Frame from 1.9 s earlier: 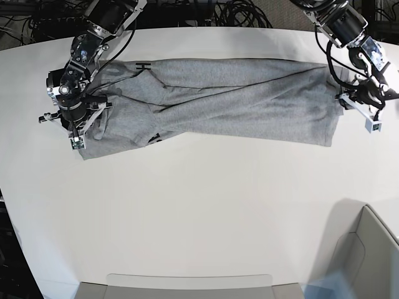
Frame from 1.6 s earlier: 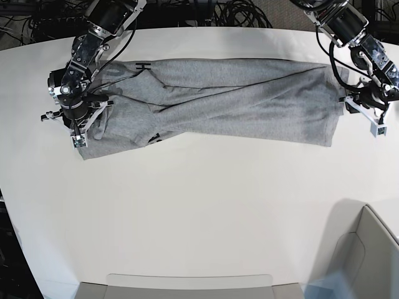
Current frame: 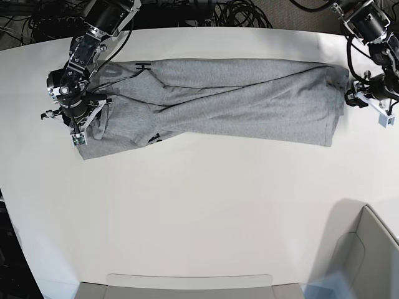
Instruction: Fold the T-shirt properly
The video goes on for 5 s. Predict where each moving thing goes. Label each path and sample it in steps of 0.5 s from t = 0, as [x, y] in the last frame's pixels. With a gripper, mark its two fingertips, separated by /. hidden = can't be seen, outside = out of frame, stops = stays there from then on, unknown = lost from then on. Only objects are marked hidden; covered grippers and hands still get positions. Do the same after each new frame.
grey T-shirt: [209, 102] [208, 102] [208, 102] [211, 101] [215, 101] [204, 100] [201, 100] stops
robot's left gripper: [356, 96]/[345, 96] [331, 102]/[321, 102] [332, 100]/[330, 99] [364, 117]/[362, 117] [308, 126]/[305, 124] [262, 119]/[259, 118] [250, 108]/[248, 106] [231, 101]/[223, 96] [237, 103]/[235, 102] [249, 93]/[249, 93] [223, 110]/[223, 109]

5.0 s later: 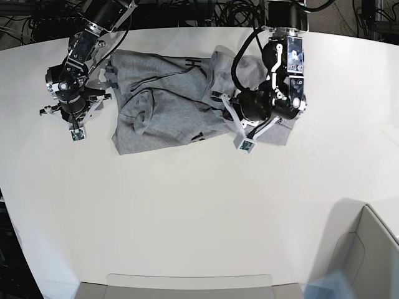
grey T-shirt: [199, 100] [199, 100] [199, 100] [192, 101] [186, 102] [186, 102] [186, 102] [186, 102] [186, 102] [190, 102] [209, 102]
robot's left gripper: [223, 110]/[223, 109] [212, 138]/[212, 138] [242, 103]/[242, 103] [229, 105]/[229, 105] [201, 121]/[201, 121] [201, 119]/[201, 119] [212, 130]/[212, 130] [228, 119]/[228, 118] [235, 119]/[234, 119] [235, 119]/[235, 119] [235, 116]/[235, 115]
robot's right gripper: [79, 121]/[78, 121] [77, 126]/[77, 126] [77, 126]/[77, 126] [77, 126]/[77, 126] [77, 129]/[77, 130] [74, 149]/[74, 149] [71, 128]/[58, 129] [102, 129]/[90, 131] [109, 99]/[98, 99] [117, 101]/[108, 102] [148, 102]/[147, 102]

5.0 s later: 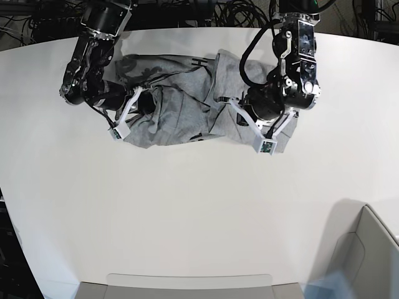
grey T-shirt: [209, 102] [161, 112] [136, 115] [154, 118] [173, 121] [183, 118] stops
robot's left gripper: [235, 116]/[235, 115] [247, 113]/[247, 112] [265, 107]/[264, 106] stops
robot's right gripper: [148, 102]/[147, 102] [85, 118]/[83, 118] [62, 131]/[61, 131] [121, 145]/[119, 146] [188, 143]/[186, 145] [216, 126]/[211, 131] [225, 133]/[210, 148] [127, 153]/[127, 153] [208, 79]/[208, 79] [176, 129]/[176, 129] [181, 130]/[181, 130]

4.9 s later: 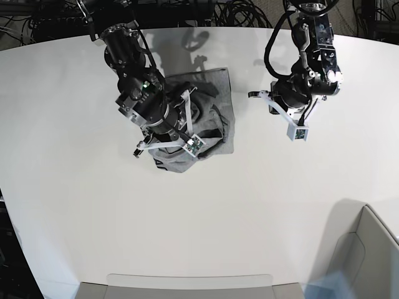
grey T-shirt: [185, 118] [186, 115] [186, 115] [186, 115] [196, 120] [199, 122] [199, 122] [199, 122] [213, 144] [199, 159] [199, 160]
robot's left gripper: [266, 105]/[266, 105] [266, 105]/[266, 105] [266, 110]/[266, 110] [267, 109]/[266, 109] [267, 109]/[267, 109] [266, 110]/[266, 110] [257, 113]/[257, 113] [188, 80]/[188, 80] [230, 107]/[230, 107] [238, 162]/[238, 162] [187, 133]/[187, 133]
robot's right gripper: [175, 136]/[175, 136] [206, 80]/[206, 80] [194, 137]/[194, 137] [212, 151]/[212, 151] [244, 159]/[243, 159] [239, 155]/[239, 155] [177, 183]/[176, 183] [114, 143]/[114, 143] [179, 111]/[179, 111] [182, 90]/[182, 90] [108, 162]/[108, 162]

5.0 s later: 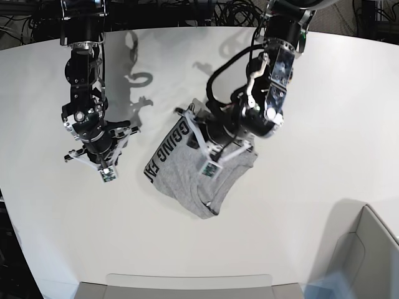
grey T-shirt: [199, 160] [199, 161] [203, 163] [203, 167] [214, 178] [224, 187] [224, 187] [225, 188] [254, 186] [309, 176] [323, 162]
robot's left gripper: [187, 133]/[187, 133] [173, 102]/[173, 102] [247, 155]/[246, 155] [174, 166]/[174, 166] [195, 129]/[195, 129] [246, 163]/[246, 163] [210, 193]/[210, 193] [219, 191]/[218, 191] [243, 167]/[242, 167] [320, 144]/[320, 144] [316, 144]/[316, 144]
robot's right gripper: [108, 162]/[108, 162] [89, 146]/[89, 146] [88, 133]/[88, 133] [86, 124]/[86, 124] [77, 120]/[77, 120] [79, 118]/[79, 118] [81, 112]/[81, 112] [81, 103]/[80, 103] [81, 103]/[81, 103] [82, 104]/[81, 104] [80, 114]/[80, 114]

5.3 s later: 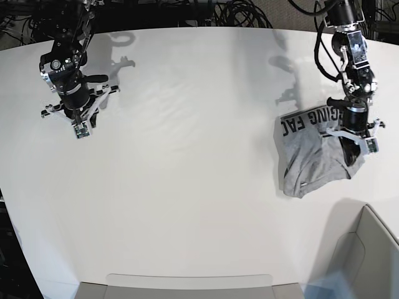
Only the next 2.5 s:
robot's left gripper: [338, 162]/[338, 162] [340, 84]/[340, 84] [329, 36]/[329, 36] outside outside outside
robot's right gripper: [90, 126]/[89, 126] [113, 84]/[112, 84] [119, 32]/[119, 32] [125, 1]/[125, 1] outside outside

